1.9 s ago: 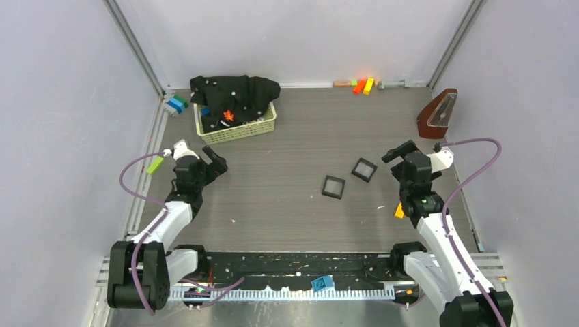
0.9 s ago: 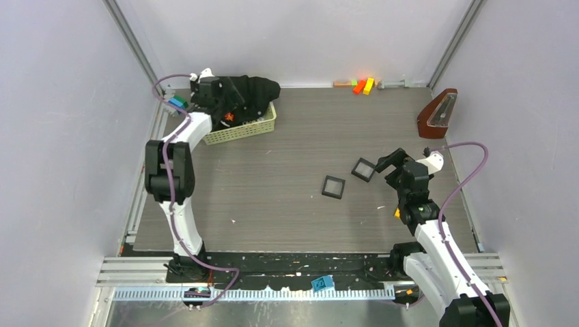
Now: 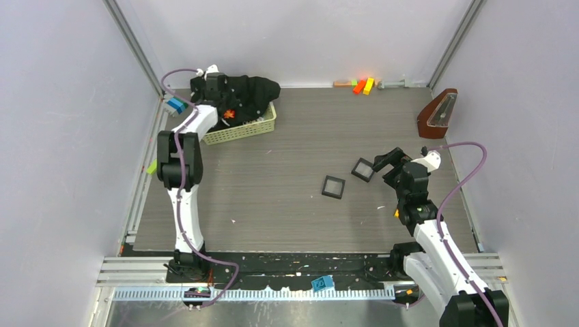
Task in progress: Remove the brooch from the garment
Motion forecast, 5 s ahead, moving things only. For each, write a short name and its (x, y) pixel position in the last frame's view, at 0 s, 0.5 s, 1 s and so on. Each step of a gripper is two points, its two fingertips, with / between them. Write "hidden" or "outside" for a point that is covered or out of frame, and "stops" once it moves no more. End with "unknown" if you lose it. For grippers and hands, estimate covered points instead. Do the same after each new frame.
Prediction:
black buttoned garment: (234, 98) (234, 98) (234, 98) (234, 98) (234, 98) (234, 98) (238, 93) (245, 92) (273, 119) (268, 153) (267, 161)
round silvery-white brooch: (225, 123) (226, 122) (226, 121) (226, 121) (226, 121) (225, 119) (227, 99) (231, 79) (256, 78) (231, 148) (223, 166)
orange leaf brooch: (229, 114) (229, 113) (229, 112) (229, 112) (229, 112) (227, 109) (231, 85) (236, 63) (253, 60) (231, 136) (223, 153)
robot's left gripper: (235, 99)/(235, 99) (214, 52)/(214, 52) (197, 71)/(220, 59) (210, 110)/(230, 99) (211, 109)/(222, 102) (216, 102)/(216, 102) (216, 67)/(216, 67) (236, 40)/(236, 40) (241, 33)/(241, 33) (216, 147)/(216, 147) (210, 144)/(210, 144)
robot's right gripper: (378, 157)/(397, 172) (376, 157)/(395, 171) (376, 157)/(395, 171) (375, 159)/(393, 173) (373, 147)/(391, 160) (377, 144)/(396, 157) (375, 150)/(394, 164) (369, 154)/(388, 167) (358, 157)/(376, 168) (321, 176)/(340, 182) (280, 178)/(300, 174)

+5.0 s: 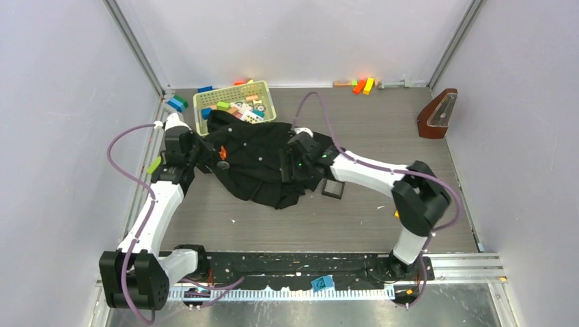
black buttoned garment: (267, 161) (270, 161) (277, 173) stops
round silvery-white brooch: (223, 165) (232, 172) (260, 204) (254, 200) (246, 196) stops
orange leaf brooch: (223, 153) (229, 161) (255, 195) (249, 193) (244, 189) stops
black square display case: (333, 187) (333, 187) (360, 193) stops
robot's left gripper: (210, 144)/(210, 144) (218, 152)/(218, 152) (243, 192)/(243, 192) (232, 188)/(233, 188) (230, 180)/(230, 180) (232, 175)/(232, 175) (225, 173)/(235, 169) (227, 193)/(242, 185) (239, 198)/(249, 190) (238, 198)/(247, 192) (242, 196)/(242, 195)
robot's right gripper: (282, 177)/(302, 174) (297, 183)/(297, 183) (323, 192)/(328, 191) (289, 198)/(304, 191) (275, 215)/(284, 210) (282, 225)/(282, 225) (281, 226)/(284, 223) (286, 195)/(294, 190) stops

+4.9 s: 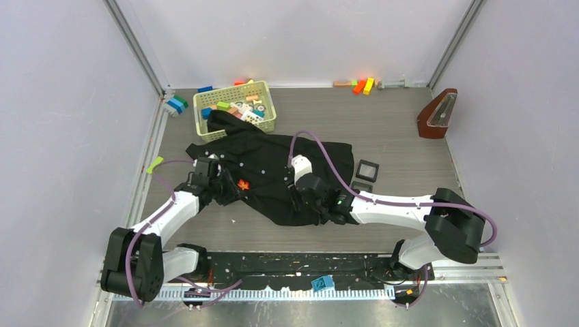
round silvery-white brooch: (244, 195) (253, 199) (261, 202) (269, 205) (272, 206) (272, 207) (271, 209) (269, 211) (265, 214) (268, 210) (274, 200)
orange leaf brooch: (243, 184) (252, 187) (260, 190) (268, 193) hidden hidden (270, 200) (269, 201) (265, 201) (267, 198) (272, 187)
robot's left gripper: (240, 197)/(244, 194) (242, 198)/(242, 198) (261, 200)/(261, 200) (270, 203)/(270, 203) (266, 202)/(274, 202) (262, 205)/(269, 203) (260, 208)/(271, 203) (265, 210)/(266, 209) (263, 210)/(263, 210) (265, 207)/(265, 207) (272, 196)/(272, 196)
robot's right gripper: (290, 196)/(298, 191) (288, 198)/(296, 193) (278, 210)/(287, 201) (278, 217)/(287, 206) (281, 209)/(281, 209) (279, 214)/(279, 213) (276, 215)/(276, 214) (275, 216)/(276, 216) (279, 212)/(279, 212) (280, 209)/(283, 207) (280, 190)/(295, 191)

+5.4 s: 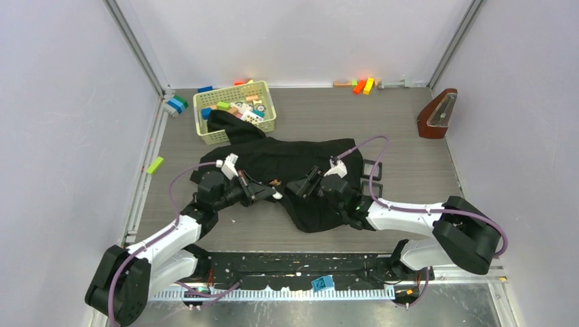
round silvery-white brooch: (277, 195) (278, 192) (278, 191) (280, 192) (280, 192) (276, 199) (266, 212) (266, 212) hidden hidden (264, 208)
orange leaf brooch: (275, 182) (275, 178) (275, 176) (275, 177) (275, 179) (273, 185) (268, 195) (267, 196) (267, 196) hidden hidden
robot's left gripper: (274, 191)/(274, 191) (275, 187)/(275, 187) (275, 185)/(276, 184) (274, 185)/(277, 182) (273, 188)/(275, 186) (271, 196)/(272, 195) (267, 204)/(270, 200) (249, 203)/(257, 198) (238, 205)/(246, 199) (240, 207)/(249, 201) (242, 207)/(250, 202)
robot's right gripper: (288, 185)/(298, 191) (281, 181)/(287, 188) (278, 183)/(281, 186) (282, 185)/(283, 186) (284, 187)/(286, 189) (284, 185)/(285, 187) (282, 190)/(284, 193) (277, 210)/(294, 205) (274, 220)/(289, 202) (269, 221)/(279, 203) (273, 213)/(274, 211)

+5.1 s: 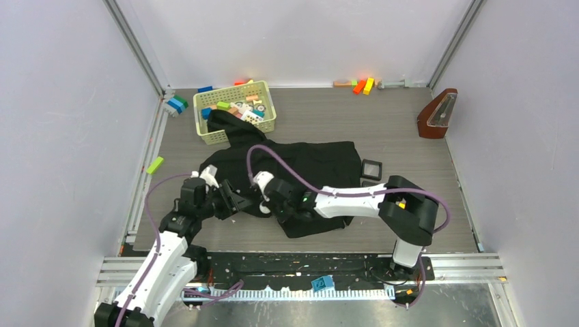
round silvery-white brooch: (264, 208) (273, 193) (269, 191) (268, 191) (267, 191) (264, 195) (263, 207) (270, 214) (280, 203) (285, 183) (288, 176)
orange leaf brooch: hidden hidden hidden hidden hidden hidden (265, 195) (265, 203) (264, 212) stops
robot's left gripper: (243, 207)/(251, 203) (256, 206)/(260, 202) (262, 202)/(267, 197) (263, 198)/(267, 194) (266, 193)/(266, 193) (259, 192)/(259, 192) (263, 207)/(263, 207) (268, 217)/(268, 217) (277, 200)/(277, 200) (281, 181)/(281, 181) (283, 175)/(283, 175)
robot's right gripper: (274, 211)/(275, 210) (276, 202)/(276, 202) (273, 201)/(274, 200) (272, 201)/(273, 201) (272, 202)/(273, 202) (273, 204)/(277, 202) (274, 204)/(276, 203) (274, 201)/(282, 198) (287, 171)/(305, 167) (297, 181)/(306, 175) (291, 178)/(295, 176)

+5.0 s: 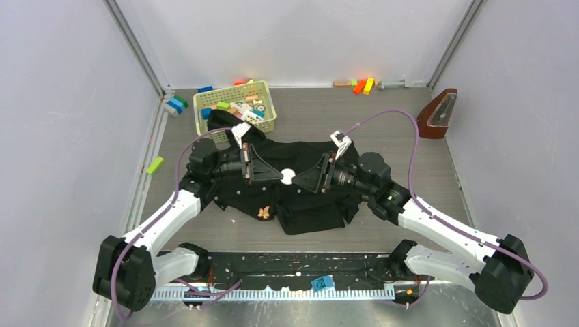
black buttoned garment: (280, 179) (280, 179) (280, 179) (280, 179) (280, 179) (280, 179) (280, 179) (275, 177) (266, 176) stops
round silvery-white brooch: (288, 176) (287, 176) (286, 176) (284, 177) (283, 179) (281, 184) (289, 207) (276, 197) (274, 189) (287, 194) (290, 194)
orange leaf brooch: (264, 212) (264, 212) (264, 212) (264, 212) (264, 212) (264, 212) (264, 212) (251, 209) (233, 203) stops
robot's left gripper: (283, 175)/(283, 175) (283, 175)/(283, 175) (282, 176)/(282, 176) (280, 177)/(280, 177) (279, 179)/(279, 179) (278, 183)/(278, 183) (289, 207)/(289, 207) (249, 192)/(249, 192) (273, 188)/(273, 188) (284, 193)/(284, 193) (287, 194)/(287, 194)
robot's right gripper: (292, 179)/(297, 177) (291, 175)/(293, 174) (288, 176)/(289, 176) (287, 175)/(288, 175) (286, 176)/(288, 176) (291, 172)/(300, 173) (325, 177)/(348, 181) (368, 177)/(393, 190) (361, 180)/(386, 189) (356, 184)/(381, 191) (361, 188)/(385, 196)

